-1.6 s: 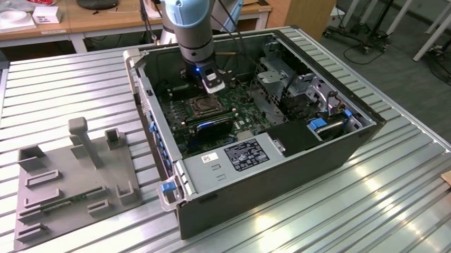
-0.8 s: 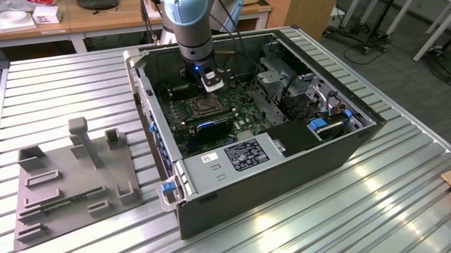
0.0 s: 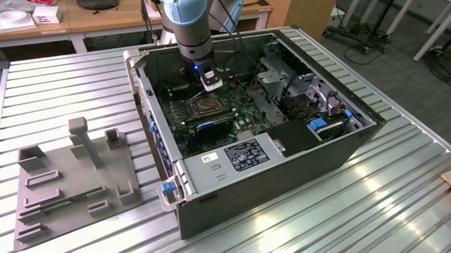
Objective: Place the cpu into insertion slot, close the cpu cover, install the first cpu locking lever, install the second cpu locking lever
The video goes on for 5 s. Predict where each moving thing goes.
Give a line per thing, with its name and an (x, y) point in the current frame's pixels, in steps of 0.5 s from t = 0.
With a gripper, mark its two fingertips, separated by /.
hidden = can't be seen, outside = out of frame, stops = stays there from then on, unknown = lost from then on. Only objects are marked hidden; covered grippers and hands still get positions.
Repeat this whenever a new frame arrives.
gripper: (206, 90)/(206, 90) (206, 90)/(206, 90) (206, 87)/(206, 87) (207, 84)/(206, 84) (207, 82)/(206, 82) stops

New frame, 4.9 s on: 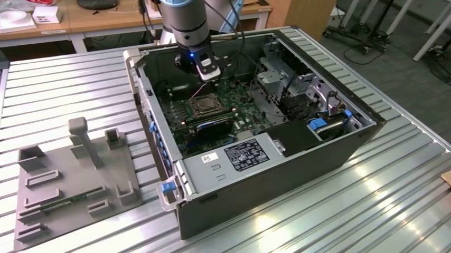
gripper: (204, 81)/(204, 81) (204, 82)/(203, 82) (204, 83)/(203, 83) (203, 84)/(203, 84) (204, 85)/(203, 85) (204, 87)/(204, 87) (204, 89)/(204, 89) stops

